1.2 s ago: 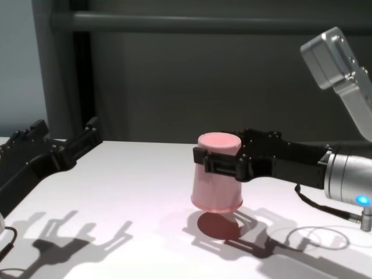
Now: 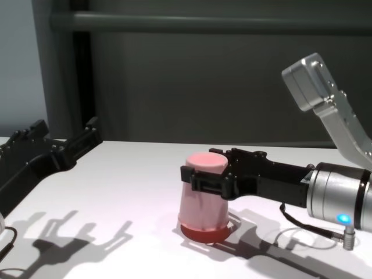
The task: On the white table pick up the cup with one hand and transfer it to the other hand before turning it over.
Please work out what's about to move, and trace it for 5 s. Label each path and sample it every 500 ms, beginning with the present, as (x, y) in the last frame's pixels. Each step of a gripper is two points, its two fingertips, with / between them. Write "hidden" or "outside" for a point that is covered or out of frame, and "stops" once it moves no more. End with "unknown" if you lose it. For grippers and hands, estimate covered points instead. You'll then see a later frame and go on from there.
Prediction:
pink cup: (205, 192) (205, 201) stops
robot's right gripper: (183, 169)/(209, 154) (182, 176)/(209, 161) (181, 164)/(214, 147) (201, 120)/(240, 105) (245, 97)/(290, 85) (273, 98)/(324, 88) (290, 109)/(344, 98) (300, 118)/(356, 107) stops

